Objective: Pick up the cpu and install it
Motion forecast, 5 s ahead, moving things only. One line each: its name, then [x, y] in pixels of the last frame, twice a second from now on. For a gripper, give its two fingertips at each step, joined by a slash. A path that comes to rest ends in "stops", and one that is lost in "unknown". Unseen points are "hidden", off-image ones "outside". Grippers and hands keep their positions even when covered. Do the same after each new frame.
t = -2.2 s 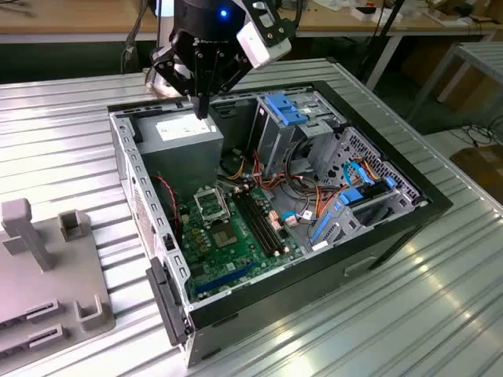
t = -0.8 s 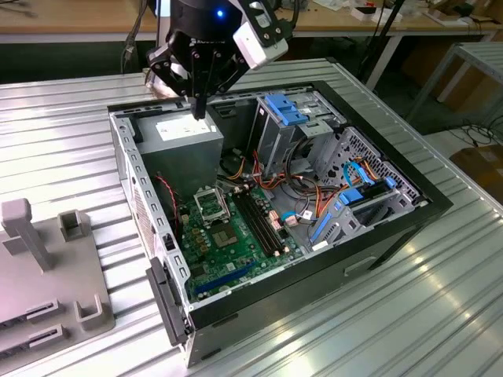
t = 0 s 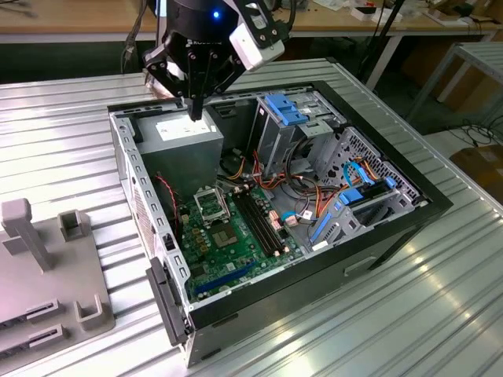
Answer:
gripper: [194, 116]/[194, 116] [194, 117]/[193, 117] [192, 117]/[192, 117] [191, 117]/[190, 117] [189, 118]/[188, 118] [185, 118]/[185, 118] [183, 119]/[182, 119] [180, 119]/[180, 119] [178, 120]/[178, 120] [176, 120]/[175, 120] [173, 121]/[173, 121]

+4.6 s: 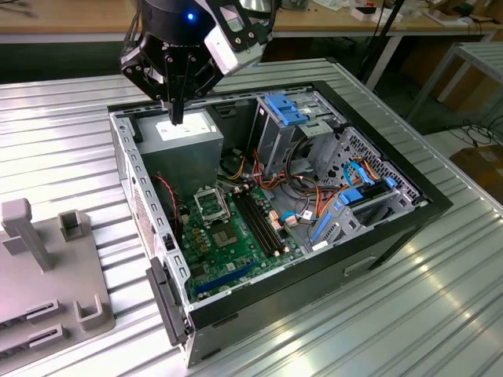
gripper: [175, 120]/[175, 120] [172, 121]/[172, 121] [170, 122]/[170, 122] [168, 122]/[167, 122] [165, 123]/[165, 123] [162, 123]/[162, 123] [159, 124]/[159, 124] [157, 124]/[156, 124] [154, 125]/[153, 125] [152, 125]/[151, 125] [148, 126]/[148, 126]

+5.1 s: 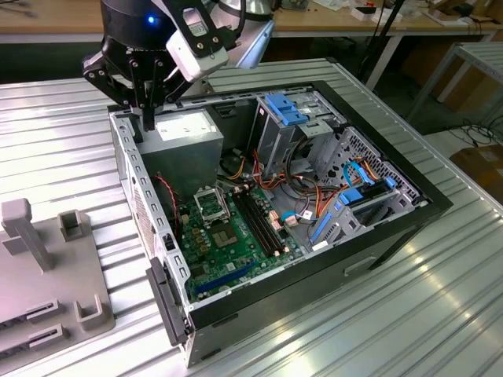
gripper: [148, 126]/[147, 126] [146, 127]/[145, 127] [143, 127]/[142, 127] [140, 128]/[140, 128] [138, 128]/[137, 128] [135, 129]/[135, 129] [133, 129]/[132, 129] [130, 130]/[129, 130] [127, 130]/[127, 131] [125, 131]/[124, 131] [123, 131]/[123, 131]

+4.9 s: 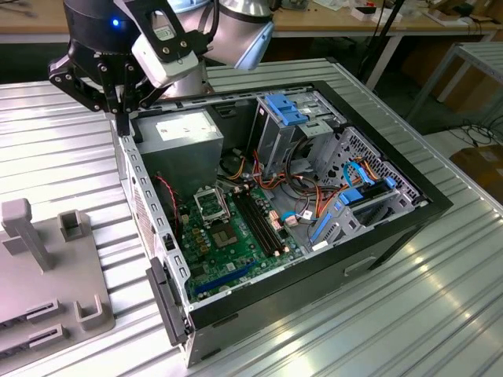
gripper: [123, 131]/[123, 131] [123, 131]/[122, 131] [122, 132]/[121, 132] [115, 133]/[114, 133] [111, 133]/[111, 133] [108, 134]/[108, 134] [106, 134]/[105, 134] [103, 135]/[102, 135] [100, 135]/[100, 135] [98, 135]/[97, 135] [96, 136]/[95, 136]

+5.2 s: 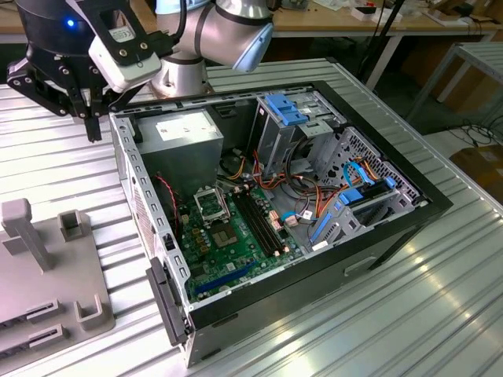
gripper: [95, 136]/[94, 136] [93, 136]/[92, 136] [90, 137]/[90, 137] [89, 137]/[88, 137] [86, 137]/[85, 137] [82, 138]/[81, 138] [81, 138]/[80, 138] [79, 138]/[79, 138] [77, 139]/[77, 139] stops

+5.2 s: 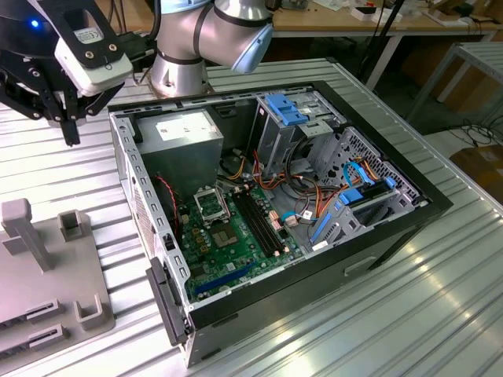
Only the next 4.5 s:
gripper: [73, 139]/[73, 139] [71, 140]/[71, 140] [69, 140]/[69, 140] [67, 140]/[67, 140] [66, 141]/[65, 141] [64, 141]/[64, 141] [61, 141]/[61, 141] [56, 142]/[55, 142] [52, 143]/[51, 143] [48, 143]/[48, 143]

